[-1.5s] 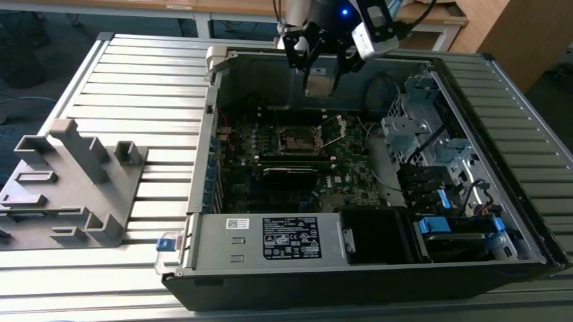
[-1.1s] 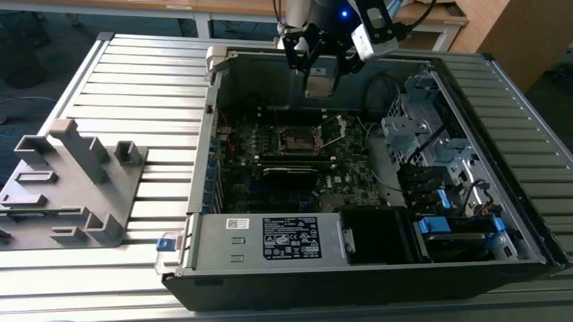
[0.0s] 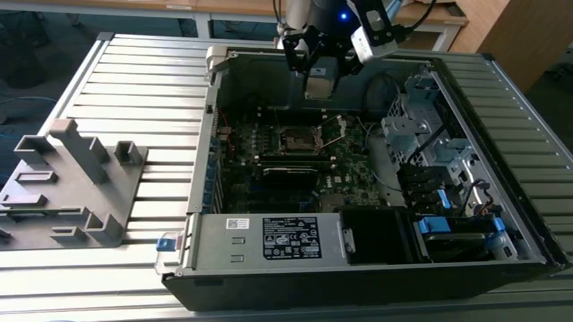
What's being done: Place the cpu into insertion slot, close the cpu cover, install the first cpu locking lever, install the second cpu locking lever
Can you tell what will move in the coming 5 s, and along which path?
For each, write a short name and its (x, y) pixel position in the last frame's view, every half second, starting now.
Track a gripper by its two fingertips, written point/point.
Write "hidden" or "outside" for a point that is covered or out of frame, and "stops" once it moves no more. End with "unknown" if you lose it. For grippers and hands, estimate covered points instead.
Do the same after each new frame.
square silver CPU: (319, 88) (318, 89) (318, 91) (318, 92) (318, 93) (317, 96) (316, 99) (315, 102) (314, 105) (313, 108) (312, 110)
gripper: (330, 93)/(306, 93) (330, 95)/(305, 95) (329, 96)/(305, 96) (329, 96)/(305, 96) (329, 97)/(305, 97) (329, 99)/(305, 99) (328, 102)/(304, 102) (327, 105)/(304, 105) (326, 108)/(303, 108) (325, 112)/(302, 112) (324, 113)/(301, 113)

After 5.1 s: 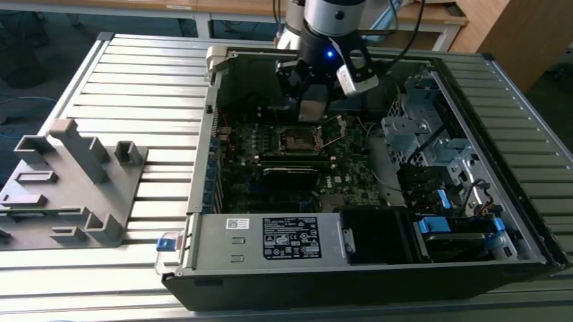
square silver CPU: (312, 111) (310, 112) (308, 115) (307, 117) (306, 118) (306, 119) (305, 120) (305, 122) stops
gripper: (324, 114)/(301, 114) (321, 115)/(299, 115) (320, 116)/(298, 117) (319, 119)/(297, 119) (319, 120)/(297, 120) (319, 120)/(297, 120) (318, 122)/(296, 122) (317, 124)/(295, 124) stops

